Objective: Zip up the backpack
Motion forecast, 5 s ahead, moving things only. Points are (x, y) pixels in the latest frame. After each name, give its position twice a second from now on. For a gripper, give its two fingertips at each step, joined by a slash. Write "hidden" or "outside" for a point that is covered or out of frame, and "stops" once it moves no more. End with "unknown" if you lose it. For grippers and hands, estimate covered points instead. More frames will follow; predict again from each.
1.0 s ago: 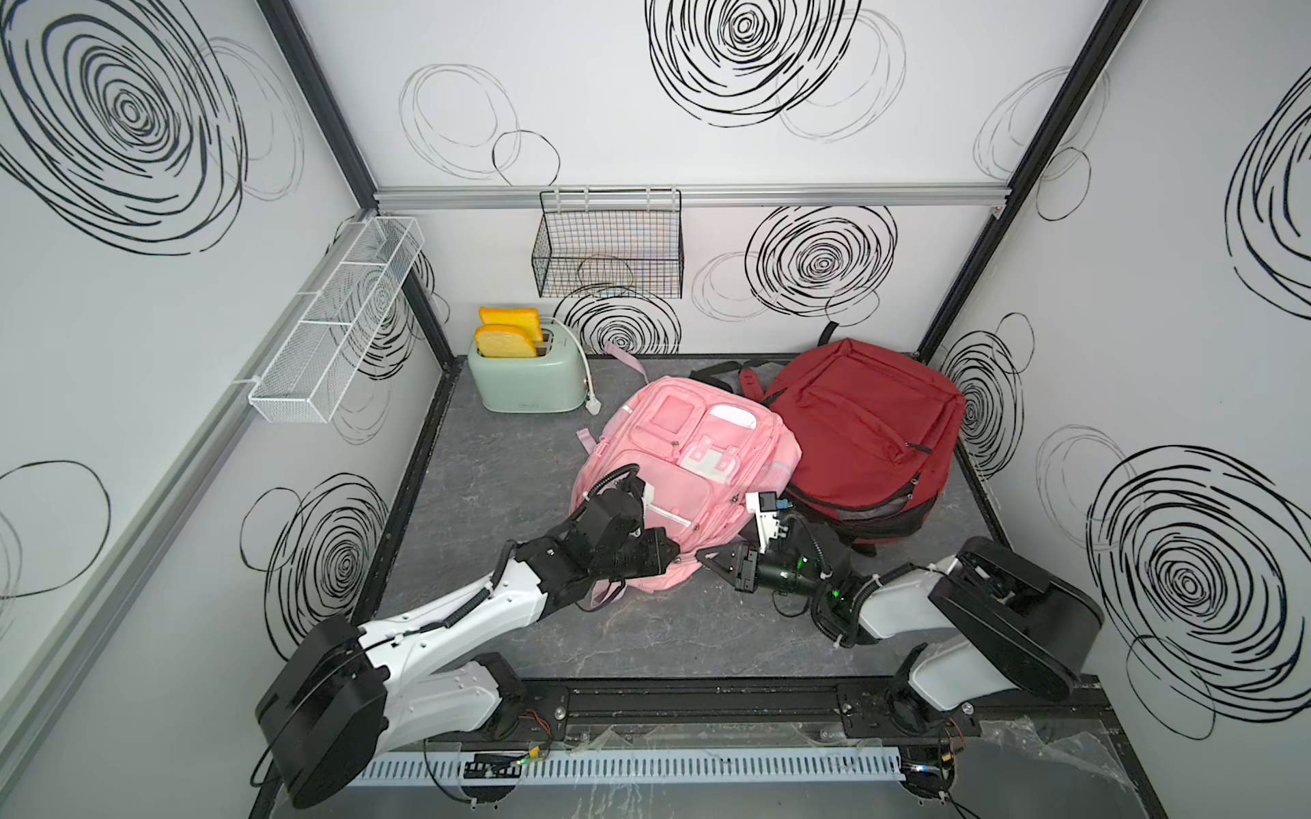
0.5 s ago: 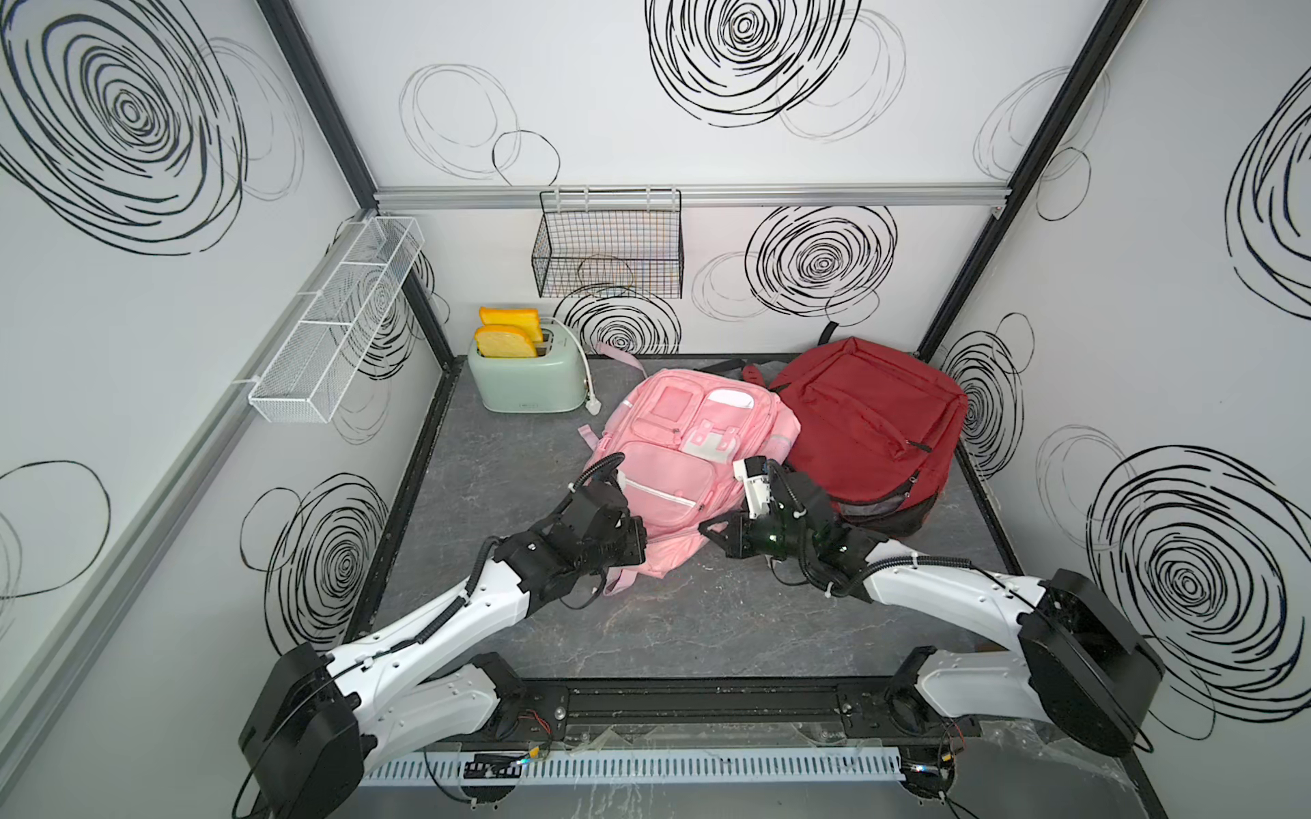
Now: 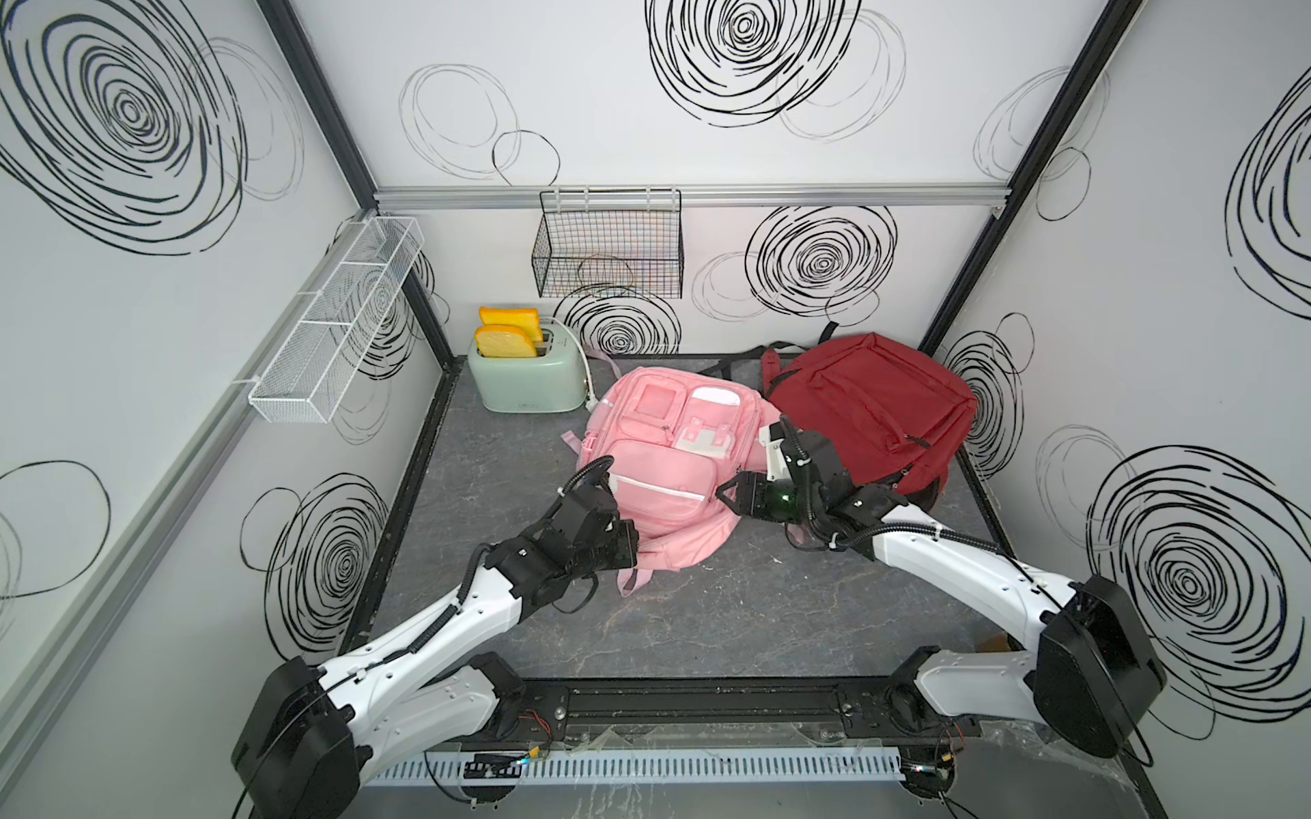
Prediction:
pink backpack: (676, 465) (668, 487) (666, 487) (663, 489) (675, 476) (691, 459) (689, 472) (695, 477) (693, 470) (692, 451) (699, 443)
robot's left gripper: (638, 536)/(640, 536) (662, 545)/(663, 545) (678, 550)/(679, 550) (691, 545)/(692, 545) (683, 518)/(684, 518) (644, 520)/(645, 520) (671, 529)/(673, 529) (697, 526)/(698, 526) (692, 521)/(694, 520) (676, 502)/(677, 502) (668, 504)/(670, 504)
robot's right gripper: (714, 494)/(736, 499) (704, 555)/(734, 576) (710, 564)/(732, 592) (713, 541)/(713, 542) (730, 501)/(732, 502) (759, 483)/(762, 484) (745, 489)/(779, 513) (734, 561)/(763, 598) (724, 529)/(735, 549) (716, 493)/(720, 494) (737, 480)/(741, 481)

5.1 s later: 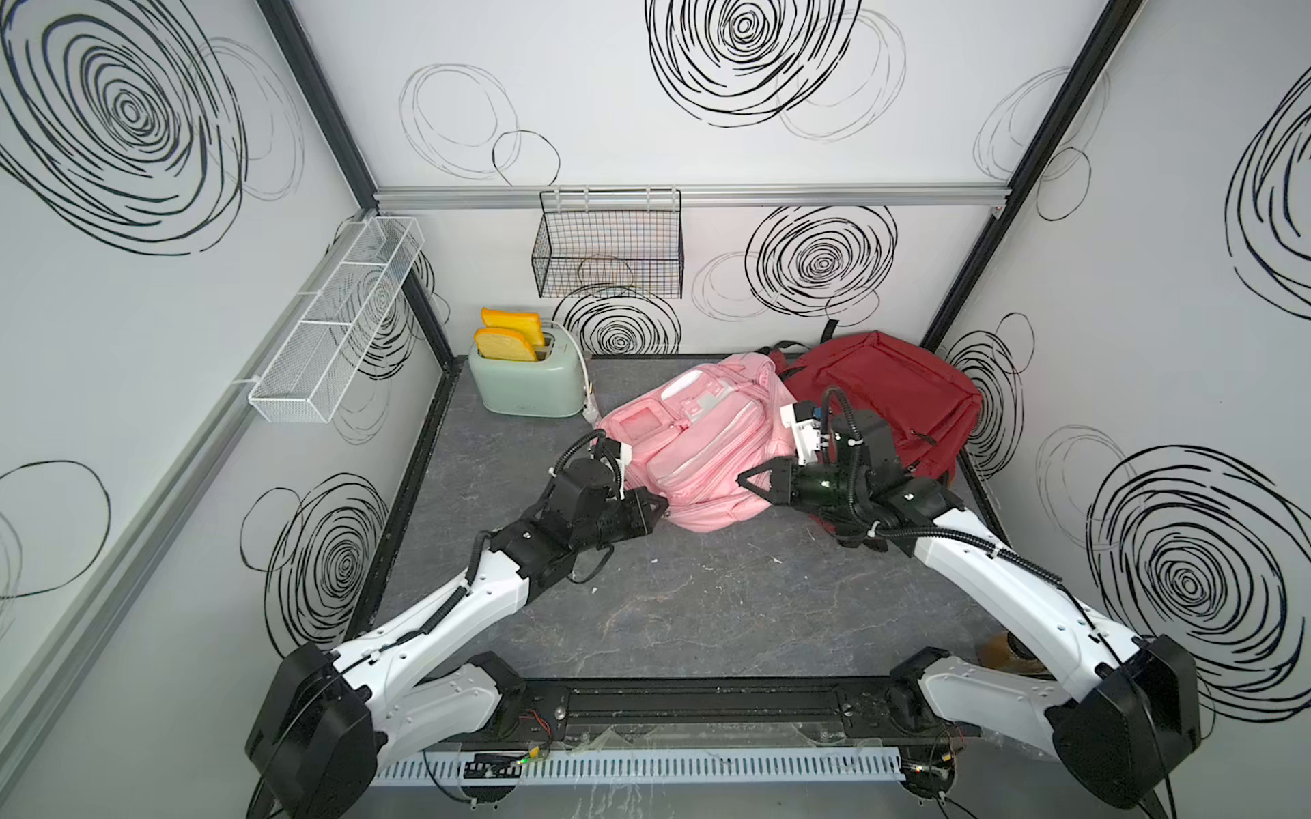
pink backpack: (701, 442) (709, 438) (714, 436) (722, 435) stops
robot's left gripper: (664, 501)/(665, 501) (634, 481)/(636, 481) (622, 473)/(623, 472) (591, 478)/(630, 460) (559, 450)/(605, 433) (536, 466)/(586, 469) (499, 466)/(547, 463) (518, 463)/(566, 466) stops
robot's right gripper: (740, 479)/(743, 479) (753, 461)/(756, 462) (766, 463)/(769, 464) (790, 468)/(796, 470) (830, 432)/(882, 451) (856, 485)/(912, 492) (870, 481)/(923, 493) (844, 460)/(895, 461) stops

